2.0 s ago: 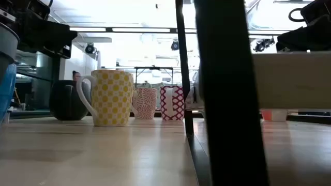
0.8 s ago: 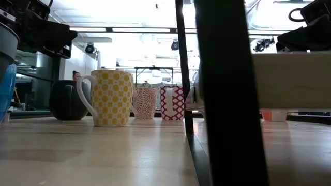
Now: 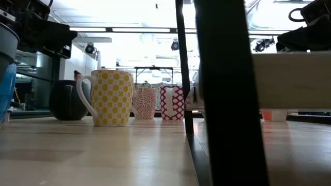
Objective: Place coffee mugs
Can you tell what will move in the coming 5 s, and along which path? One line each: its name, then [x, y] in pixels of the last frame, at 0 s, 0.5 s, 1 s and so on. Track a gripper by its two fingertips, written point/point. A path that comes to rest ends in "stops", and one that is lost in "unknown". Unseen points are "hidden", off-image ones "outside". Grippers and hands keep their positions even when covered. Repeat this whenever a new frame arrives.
black metal and wood shelf rack: [245, 87] [245, 87] [245, 87] [245, 87] [245, 87] [245, 87] [245, 87] [245, 87] [253, 86] [262, 84] [260, 83]

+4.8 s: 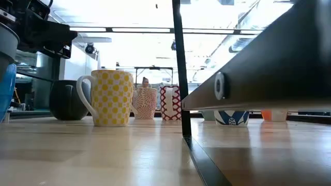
left gripper: [78, 33]/[76, 36] [78, 33]/[76, 36] [76, 31]/[77, 35] [73, 26]/[78, 32] [71, 10]/[78, 14] outside outside outside [90, 0]/[88, 5] [113, 16]/[109, 21] [145, 33]/[142, 37]
right gripper: [278, 37]/[279, 40] [278, 37]/[279, 40] [278, 36]/[279, 39] [279, 33]/[278, 38] [277, 15]/[274, 21] outside outside outside [279, 0]/[275, 1] [278, 0]/[274, 2] [278, 2]/[275, 7]

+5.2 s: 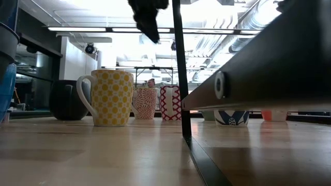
red and white lattice mug: [172, 103] [172, 103] [172, 103] [172, 103] [172, 103] [172, 103] [179, 81] [187, 54] [184, 59] [182, 64] [181, 80]
left gripper: [158, 39]/[156, 43] [173, 70]/[170, 71] [178, 80]/[175, 82] [180, 87]/[177, 88] [180, 89]/[177, 90] [183, 98]/[180, 97] [187, 78]/[184, 77] [191, 51]/[189, 50] [186, 56]/[185, 54] [180, 60]/[182, 58] [177, 74]/[180, 72]
right gripper: [278, 3]/[276, 9] [279, 4]/[277, 10] [280, 6]/[277, 12] [281, 7]/[278, 14] [279, 9]/[276, 15] [278, 9]/[275, 16] [278, 10]/[274, 16] stops

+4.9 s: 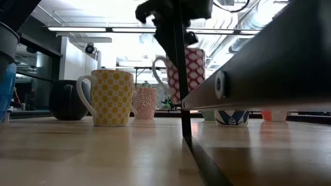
red and white lattice mug: [183, 76] [177, 94] [181, 94] [179, 96] [180, 98] stops
left gripper: [179, 70]/[182, 68] [172, 88]/[175, 85] [177, 87]/[180, 84] [177, 84]/[179, 81] [177, 60]/[175, 60] outside outside [126, 13]/[127, 22] [128, 20]/[129, 29] stops
right gripper: [276, 11]/[273, 18] [276, 11]/[273, 18] [276, 11]/[273, 18] [277, 12]/[274, 18] [280, 12]/[277, 18] [270, 7]/[267, 10] [247, 4]/[244, 6] [230, 22]/[229, 27] [228, 56]/[229, 60] [224, 82]/[228, 83] [227, 92]/[229, 91]

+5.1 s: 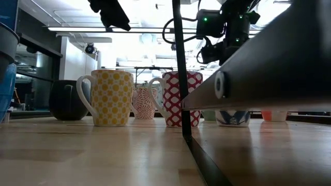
blue and white floral mug: [233, 103] [243, 45] hidden hidden hidden hidden hidden hidden hidden hidden hidden
left gripper: [129, 22]/[129, 30] [130, 23]/[130, 32] [130, 23]/[130, 32] [132, 22]/[132, 30] [135, 20]/[134, 28] [136, 20]/[135, 27] [136, 19]/[136, 27] [138, 17]/[137, 25] [140, 14]/[140, 23] stops
right gripper: [228, 93]/[229, 92] [240, 35]/[242, 34] outside outside outside outside outside outside outside outside outside

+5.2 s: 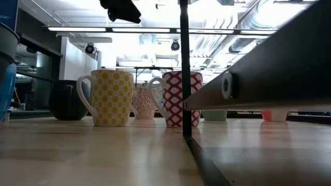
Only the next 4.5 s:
orange starburst patterned mug: [144, 103] [144, 103] [144, 103] [144, 103] [144, 103] [144, 103] [144, 103] [144, 103] [155, 85] [167, 66]
left gripper: [140, 14]/[140, 23] [150, 42]/[145, 46] [149, 68]/[145, 71] [148, 86]/[145, 86] [148, 87]/[145, 87] [147, 94]/[145, 93] [146, 94]/[145, 94] [146, 94]/[145, 94] [159, 74]/[157, 73] [171, 54]/[169, 53]

